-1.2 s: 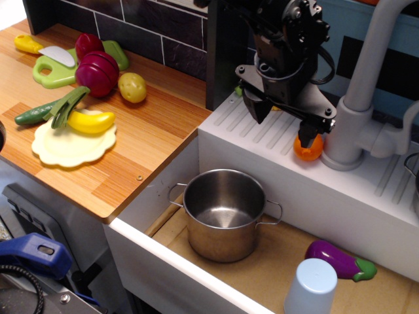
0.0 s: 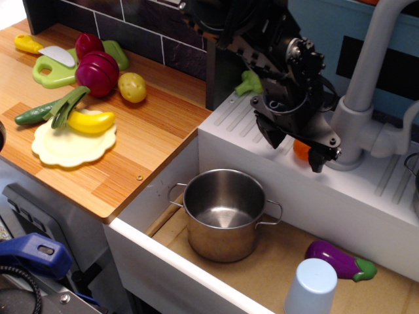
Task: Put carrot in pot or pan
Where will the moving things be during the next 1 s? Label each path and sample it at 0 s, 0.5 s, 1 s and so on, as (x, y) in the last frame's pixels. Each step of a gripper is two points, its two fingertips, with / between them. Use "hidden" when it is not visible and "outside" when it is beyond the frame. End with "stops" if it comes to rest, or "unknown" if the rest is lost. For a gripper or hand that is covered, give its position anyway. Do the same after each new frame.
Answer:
orange toy carrot: (308, 145) (307, 145) (300, 142)
black robot gripper: (275, 148)/(318, 172) (276, 146)/(315, 167) (280, 145)/(314, 163)

